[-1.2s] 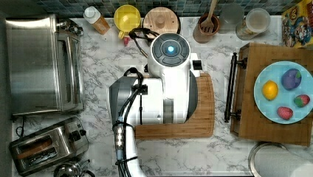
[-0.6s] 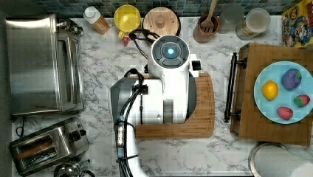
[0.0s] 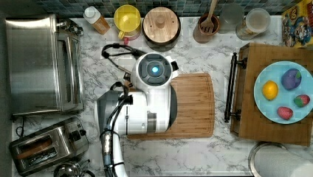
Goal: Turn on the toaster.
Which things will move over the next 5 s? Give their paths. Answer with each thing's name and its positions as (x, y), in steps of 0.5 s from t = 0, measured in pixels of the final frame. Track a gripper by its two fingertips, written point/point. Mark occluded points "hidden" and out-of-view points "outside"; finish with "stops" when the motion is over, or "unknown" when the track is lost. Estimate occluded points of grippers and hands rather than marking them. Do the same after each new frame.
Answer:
gripper: (145, 83)/(141, 81) (122, 94)/(117, 93) (98, 104)/(93, 105) (87, 126)/(82, 128) (85, 136)/(80, 137) (76, 132)/(71, 133) (80, 134)/(75, 135) (84, 132)/(80, 134) (84, 132)/(80, 133) (84, 129)/(80, 130) (84, 128)/(80, 129)

